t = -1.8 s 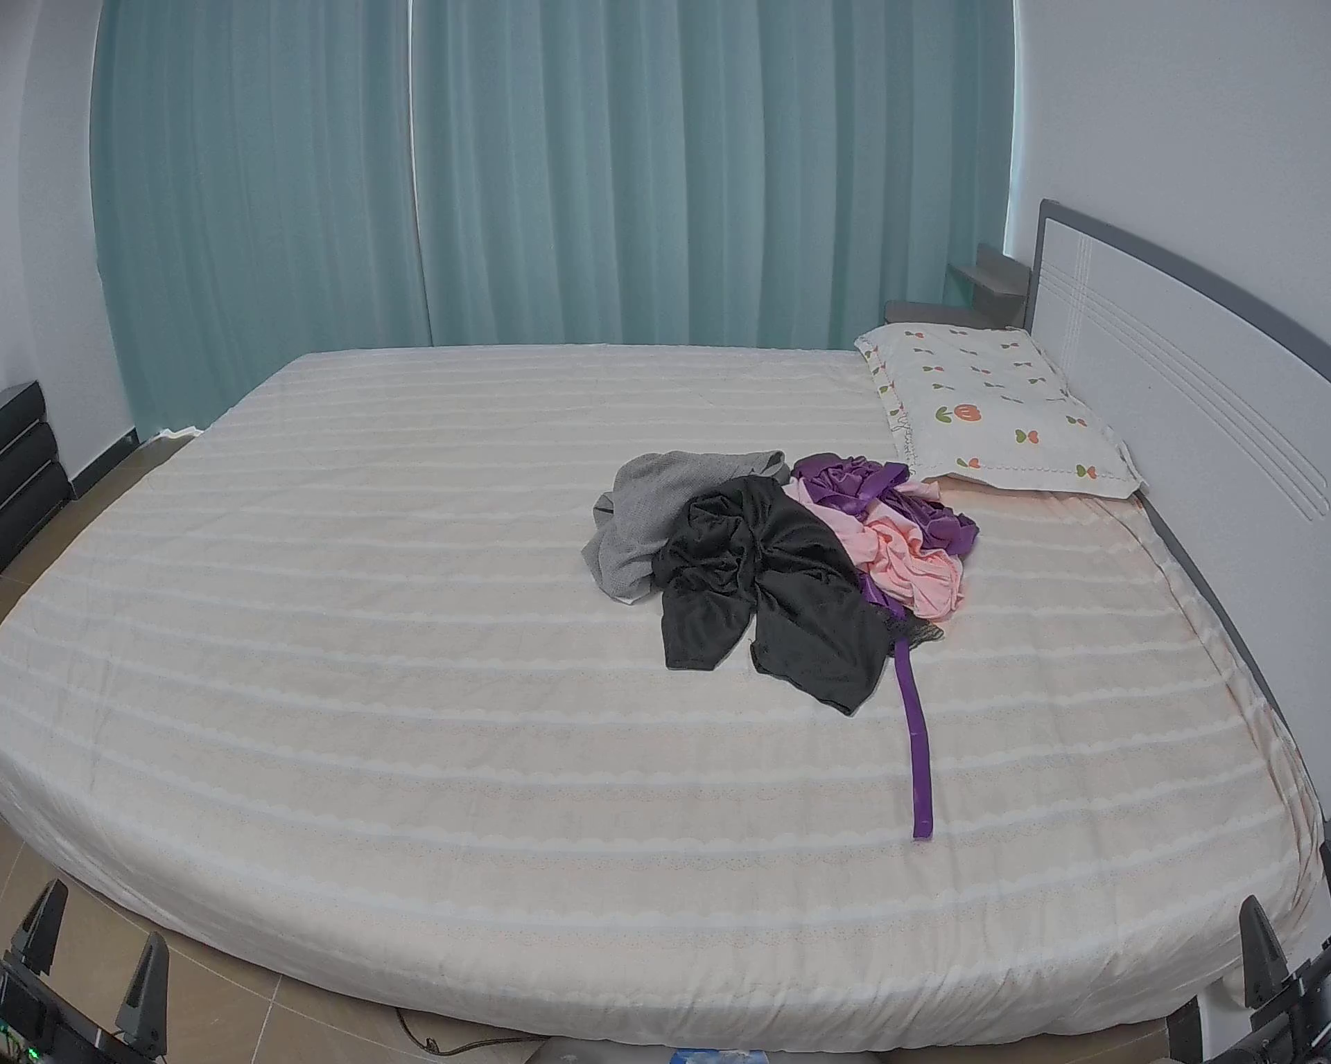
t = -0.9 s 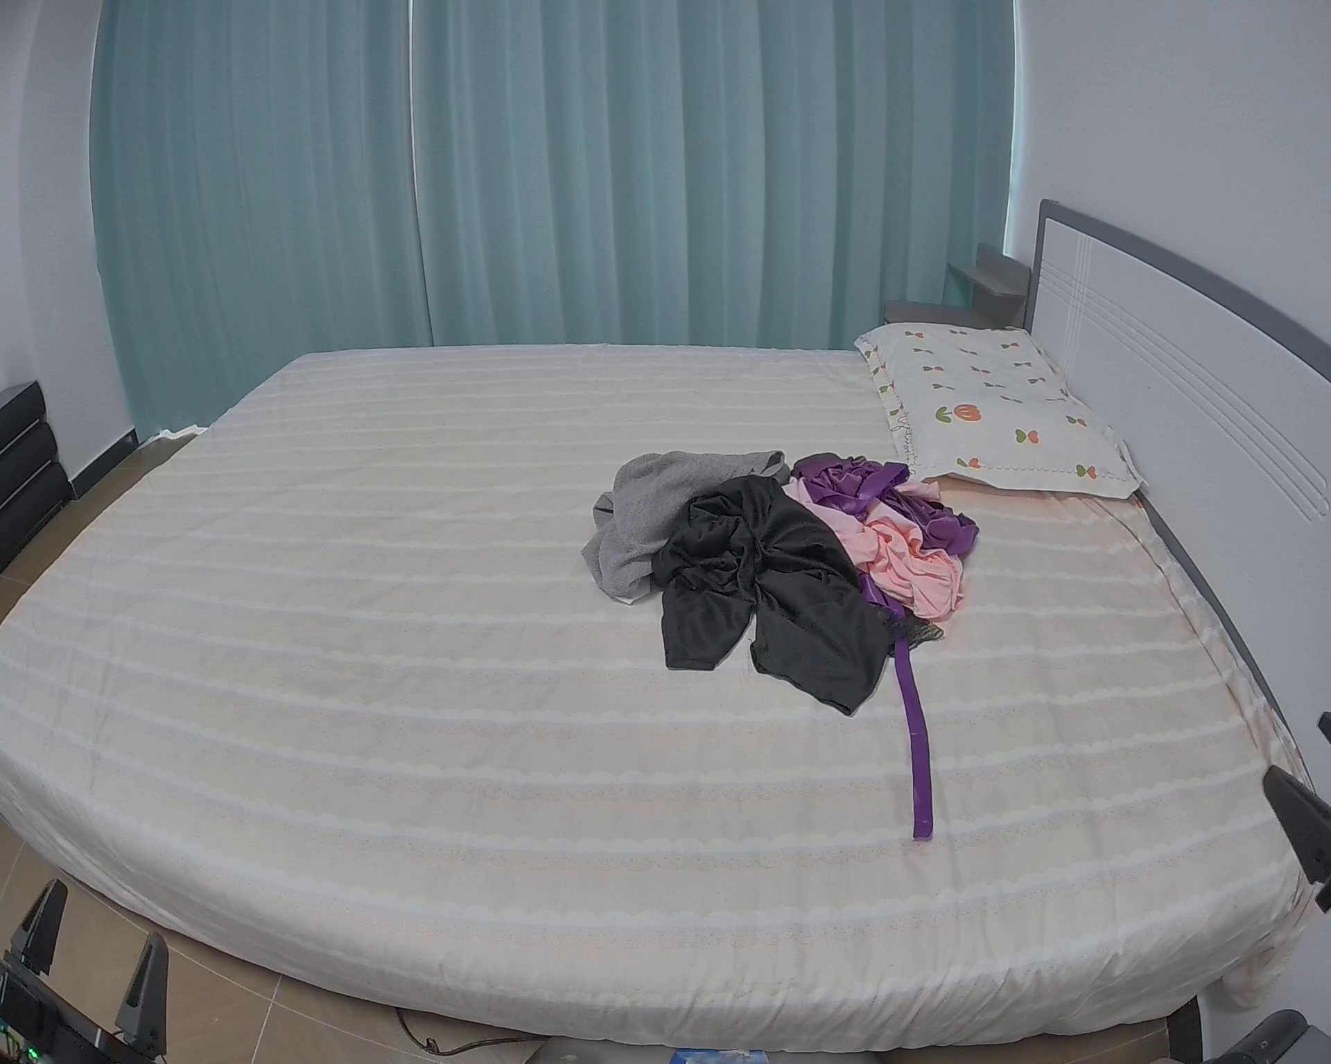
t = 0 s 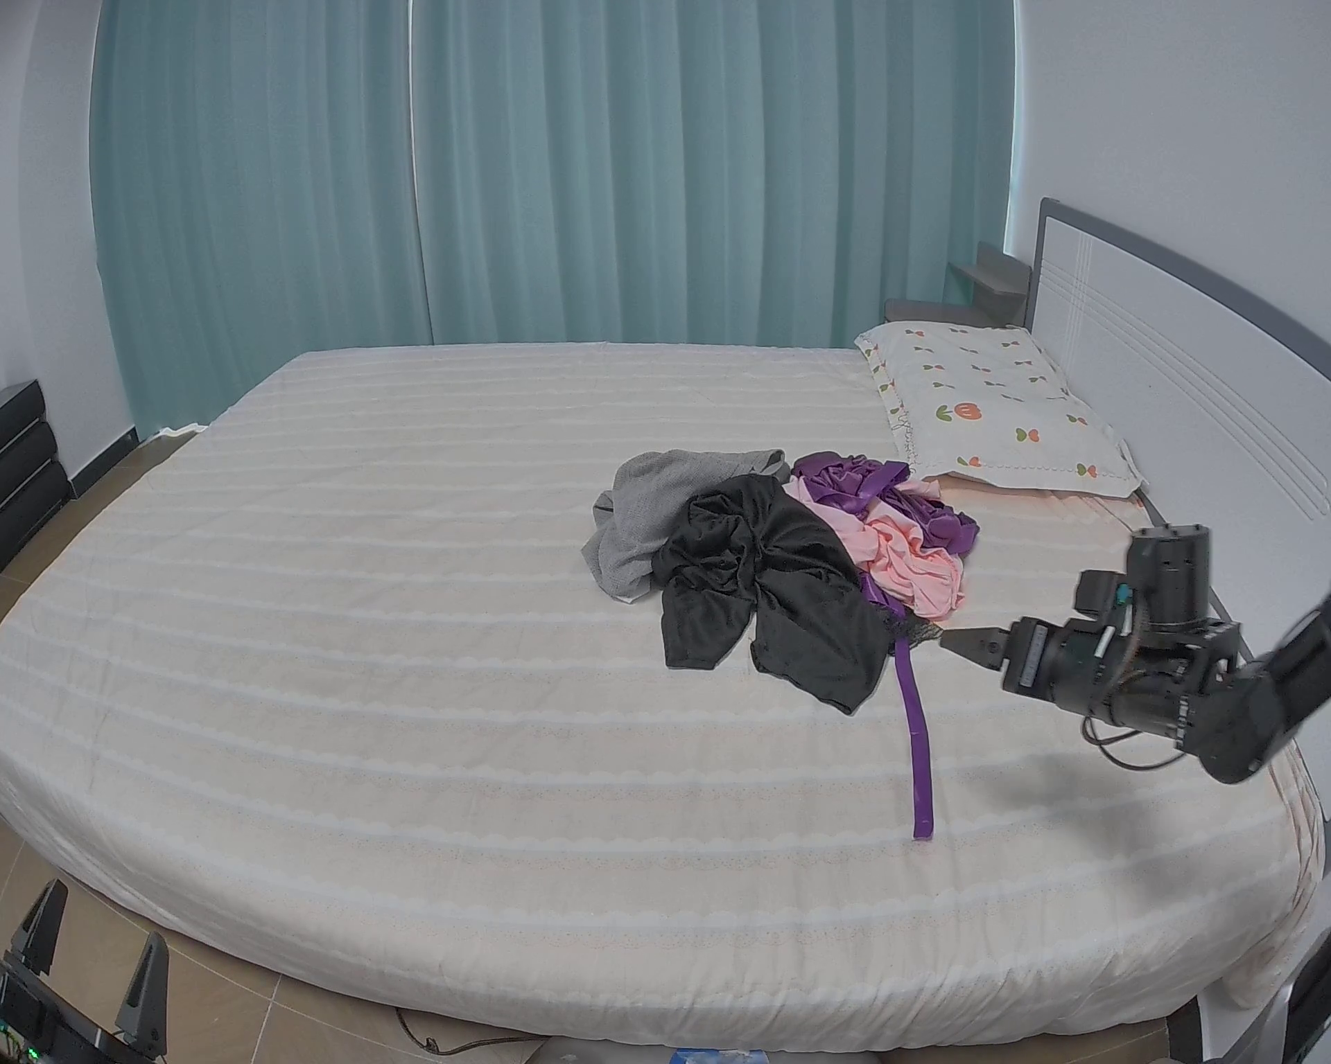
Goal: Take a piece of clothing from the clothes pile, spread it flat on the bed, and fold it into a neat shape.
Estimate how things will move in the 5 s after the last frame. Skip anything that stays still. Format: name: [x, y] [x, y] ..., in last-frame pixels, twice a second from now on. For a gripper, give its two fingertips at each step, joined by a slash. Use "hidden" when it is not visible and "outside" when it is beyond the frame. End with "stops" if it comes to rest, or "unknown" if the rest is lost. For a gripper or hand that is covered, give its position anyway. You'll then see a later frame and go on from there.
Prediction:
black T-shirt: [772, 588] [772, 588] [772, 588] [769, 586] [770, 590] [781, 604] [807, 604] [853, 580] [865, 544] stops
robot's left gripper: [65, 886]/[159, 937] [65, 886]/[159, 937] [65, 886]/[159, 937] [65, 886]/[159, 937] [65, 886]/[159, 937] [65, 886]/[159, 937] [66, 885]/[160, 938] [22, 840]/[88, 880] [105, 759]/[188, 786] [332, 834]/[433, 863] [497, 817]/[609, 825]
robot's right gripper: [945, 644]/[1020, 666] [830, 639]/[897, 680] [809, 667]/[873, 706] [791, 649]/[843, 685] [821, 675]/[824, 678] [848, 680]/[851, 684] [896, 550]/[899, 554] [928, 373]/[930, 378] [946, 273]/[947, 279] [919, 289]/[921, 295] [924, 294]/[926, 300]

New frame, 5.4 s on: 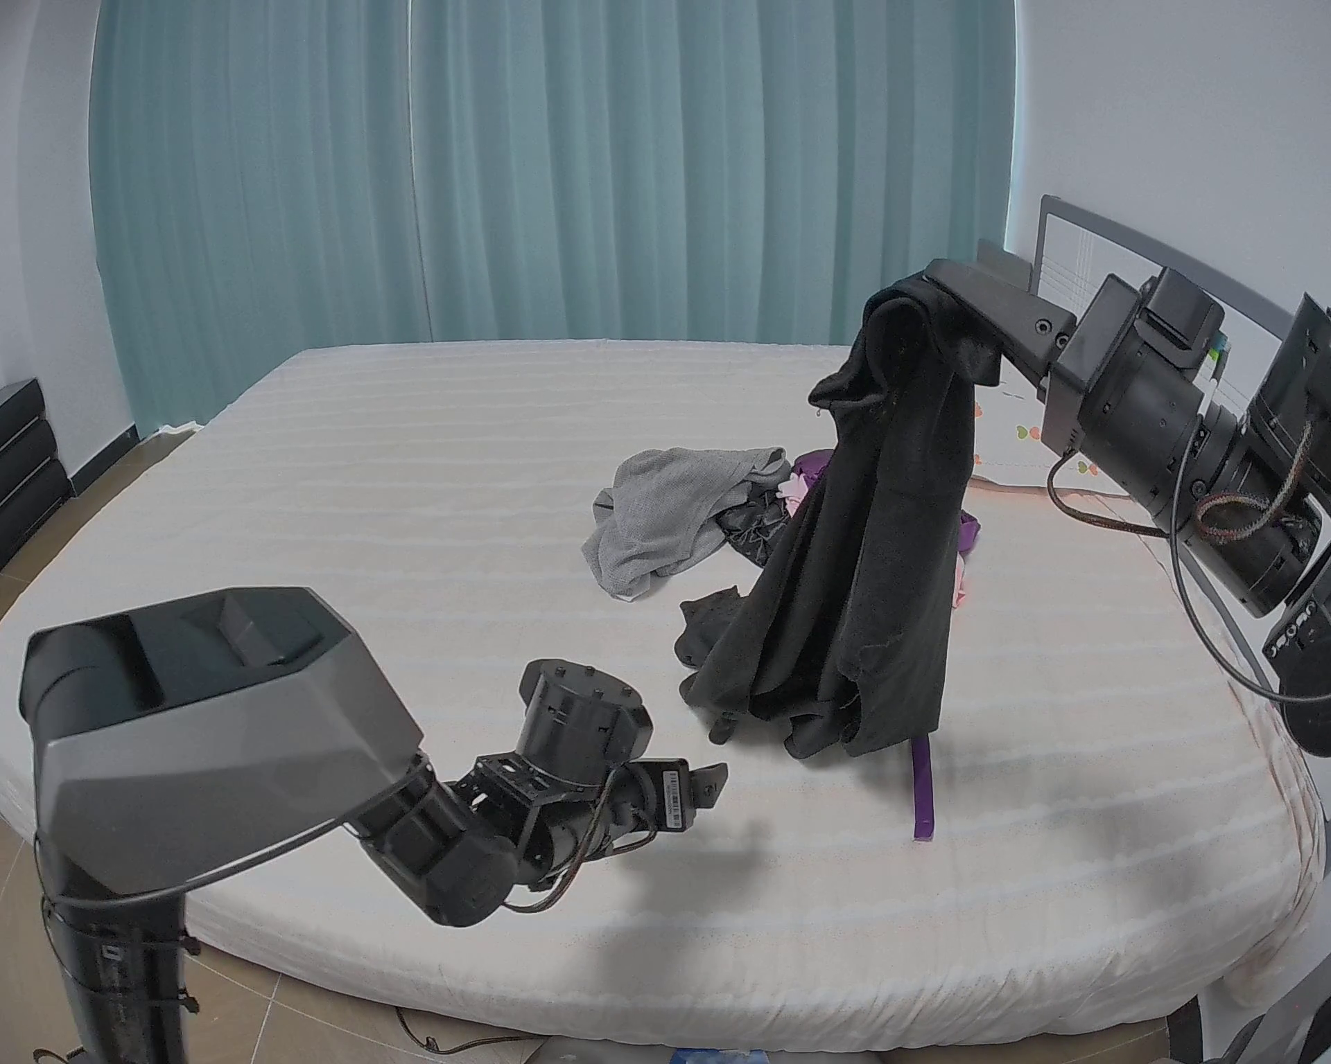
black T-shirt: [859, 547] [859, 542] [847, 558] [821, 594] [785, 642] [748, 689] [722, 729] [716, 741] [712, 726] [709, 717] [724, 718]
robot's left gripper: [609, 769]/[715, 770] [662, 703]/[758, 695] [674, 667]/[682, 665] [599, 646]/[606, 642] [520, 512]/[528, 506] [511, 584]/[519, 578] [562, 712]/[570, 706] [559, 744]/[567, 739] [558, 745]/[565, 739] [548, 733]/[556, 727] [535, 713]/[542, 707]
robot's right gripper: [932, 278]/[934, 284] [931, 264]/[933, 270] [930, 270]/[931, 276] [939, 340]/[941, 345] [966, 289]/[969, 294] [947, 438]/[949, 442] [884, 604]/[887, 608] [887, 643]/[891, 646] stops

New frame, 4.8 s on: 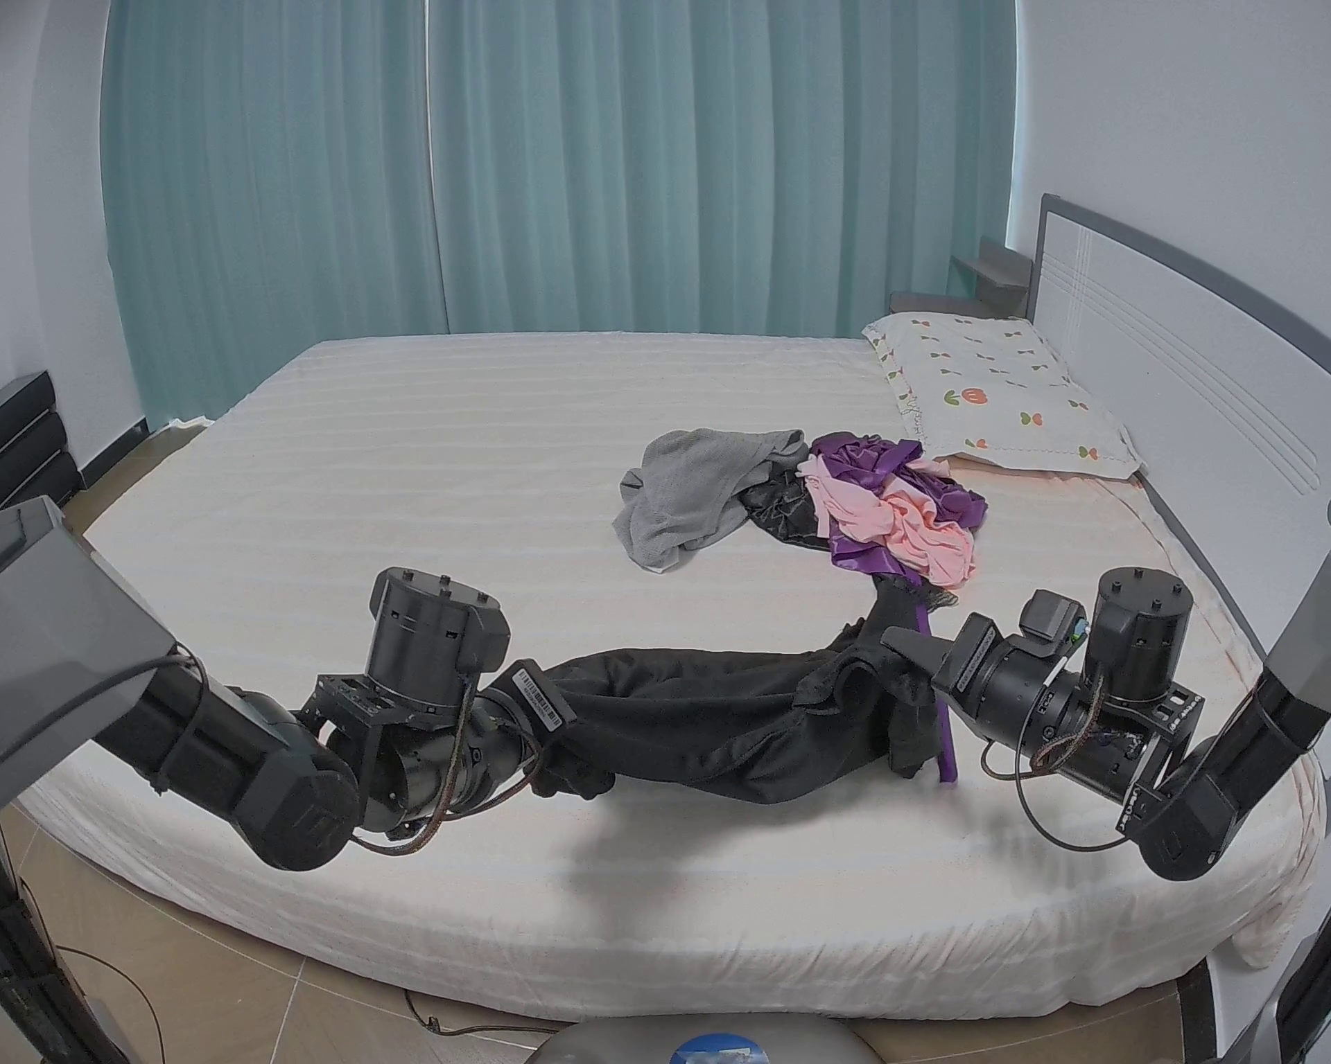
black T-shirt: [713, 715] [740, 723] [759, 725] [763, 729] [764, 734] [764, 741] [758, 734] [770, 651] [771, 586] [757, 615] [747, 685]
robot's left gripper: [542, 722]/[549, 716] [532, 707]/[540, 701] [531, 702]/[539, 696] [529, 697]/[536, 691] [522, 692]/[529, 685] [514, 690]/[521, 683] [491, 696]/[499, 689] [450, 629]/[457, 620] [453, 490]/[460, 481] [489, 504]/[496, 496] [517, 558]/[523, 551]
robot's right gripper: [889, 641]/[892, 645] [899, 629]/[902, 632] [906, 616]/[909, 620] [906, 611]/[909, 614] [908, 613]/[911, 616] [931, 625]/[934, 628] [982, 634]/[984, 638] [1093, 494]/[1094, 499] [1093, 323]/[1095, 330] [1010, 344]/[1012, 348] [967, 415]/[970, 419]

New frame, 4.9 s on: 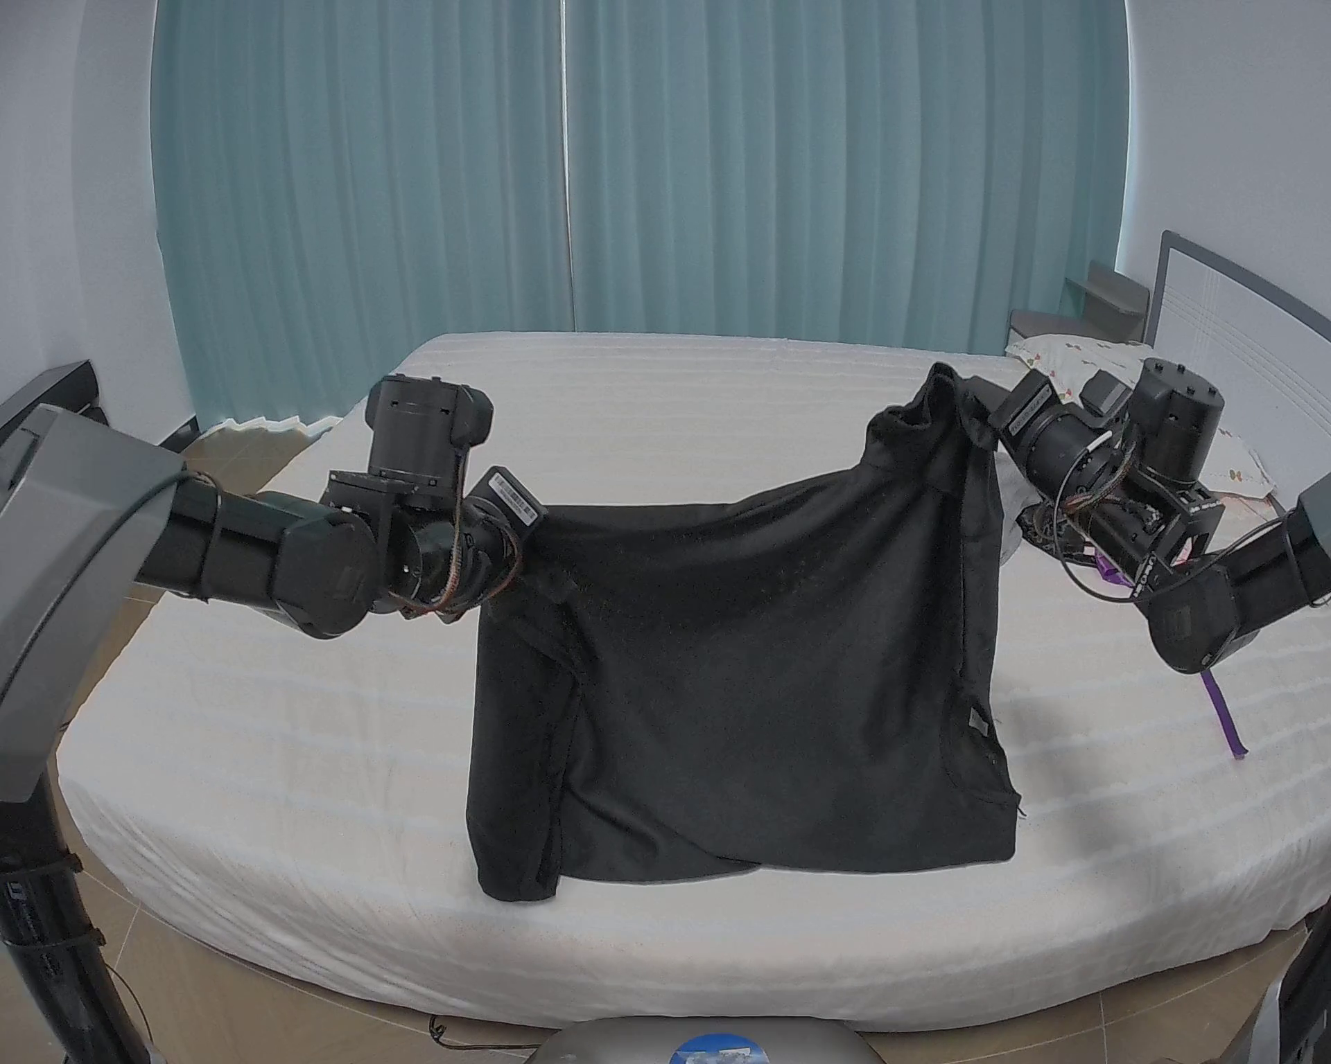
black T-shirt: [749, 673] [740, 731] [732, 769] [726, 771] [724, 780] [727, 785] [728, 786] [729, 799] [731, 811] [736, 804] [738, 800]
robot's left gripper: [511, 546]/[518, 539] [539, 595]/[545, 588] [522, 681]/[586, 616] [485, 715]/[541, 640] [452, 700]/[506, 623] [440, 682]/[491, 597] [419, 730]/[469, 649] [417, 753]/[461, 666] [421, 761]/[466, 675] [433, 771]/[481, 688] [465, 782]/[535, 722]
robot's right gripper: [973, 394]/[976, 398] [937, 490]/[941, 493] [882, 572]/[937, 620] [928, 587]/[977, 640] [932, 590]/[982, 645] [921, 604]/[972, 658] [888, 628]/[946, 677] [872, 652]/[935, 695] [869, 658]/[925, 697] [914, 606]/[918, 609] [919, 597]/[922, 600]

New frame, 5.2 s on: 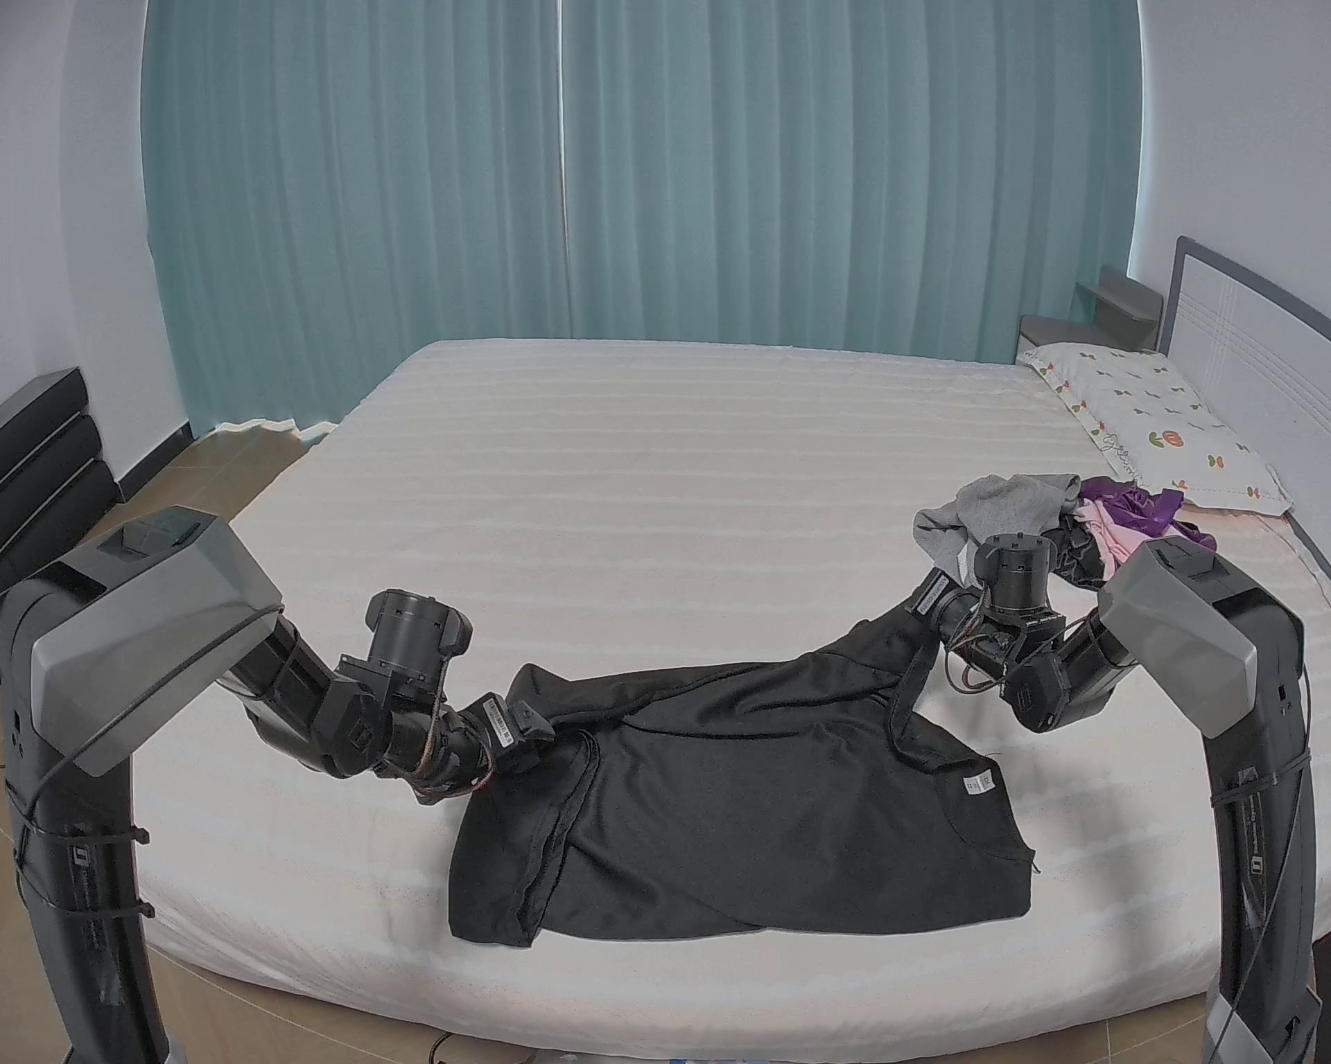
black T-shirt: [738, 800] [738, 800] [733, 793] [726, 784] [719, 775] [718, 773] [719, 750] [720, 738] stops
robot's left gripper: [471, 784]/[547, 735] [479, 754]/[529, 734] [479, 672]/[484, 669] [476, 591]/[479, 587] [457, 646]/[514, 590] [430, 701]/[490, 642] [413, 753]/[472, 682] [430, 763]/[480, 683] [435, 770]/[484, 689] stops
robot's right gripper: [918, 599]/[921, 602] [917, 601]/[920, 604] [918, 572]/[922, 575] [922, 536]/[925, 539] [888, 560]/[942, 601] [919, 605]/[973, 648] [940, 653]/[993, 701] [903, 664]/[967, 701] [874, 666]/[944, 691] [876, 673]/[934, 689] [940, 660]/[944, 661]

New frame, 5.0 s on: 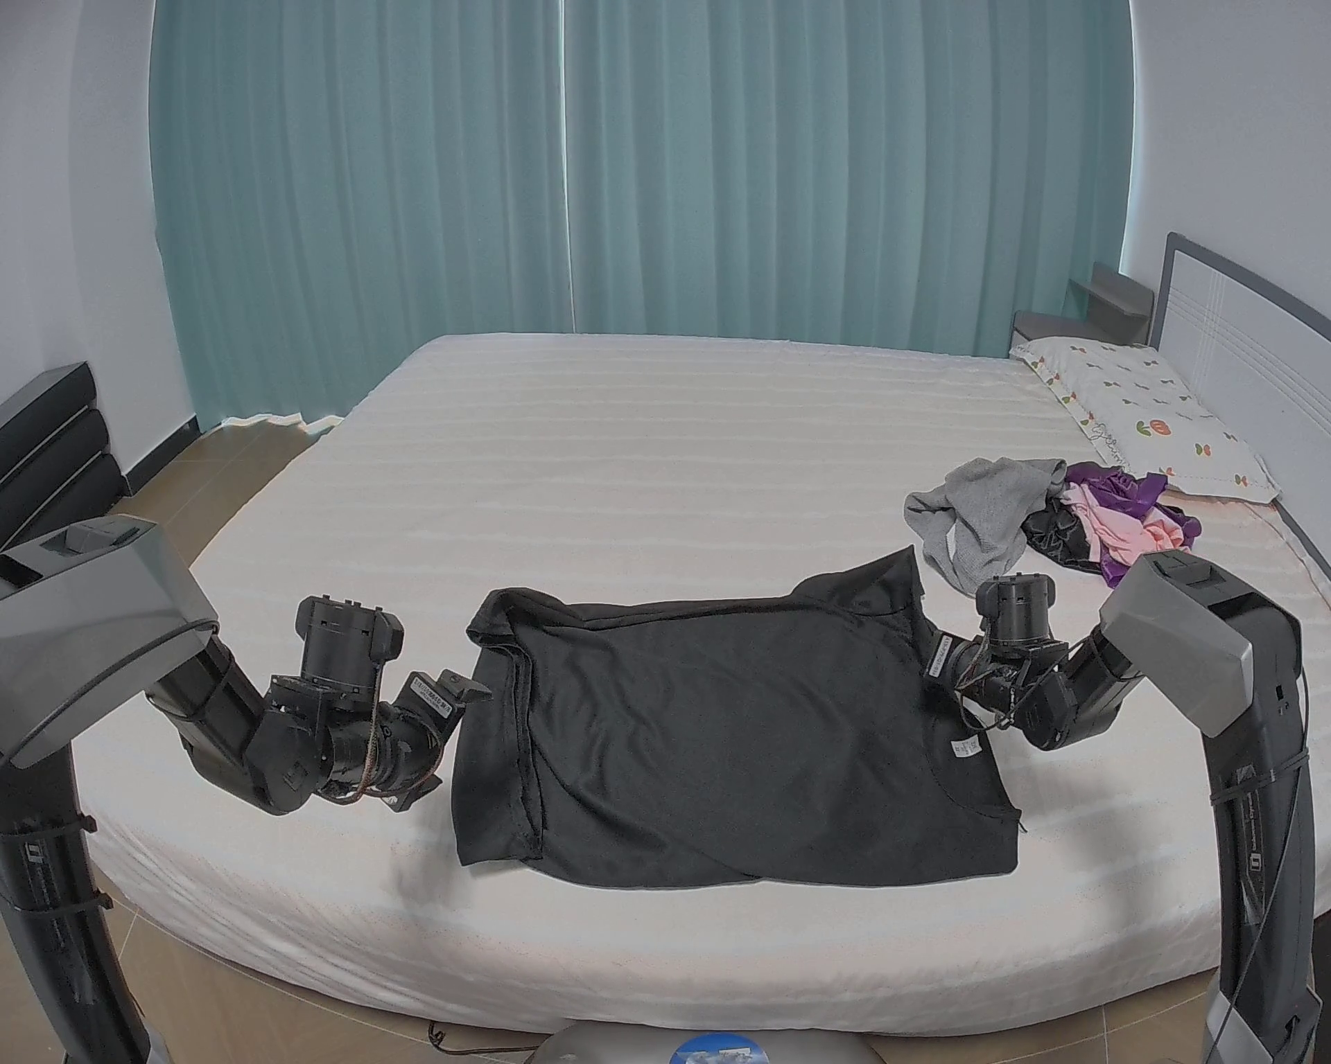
black T-shirt: [726, 736] [732, 736] [732, 736] [732, 737] [732, 749] [732, 763] [732, 763] [732, 763] [731, 762] [723, 756] [718, 752]
robot's left gripper: [438, 779]/[486, 698] [440, 782]/[489, 702] [440, 783]/[489, 703] [440, 780]/[488, 699] [437, 776]/[485, 695] [436, 765]/[483, 684] [442, 726]/[497, 655] [443, 674]/[502, 617] [458, 660]/[498, 623] [463, 600]/[466, 597] [453, 565]/[459, 560]
robot's right gripper: [940, 660]/[944, 661] [967, 645]/[971, 647] [941, 626]/[1000, 661] [947, 649]/[1000, 694] [968, 646]/[1010, 705] [966, 663]/[1007, 723] stops

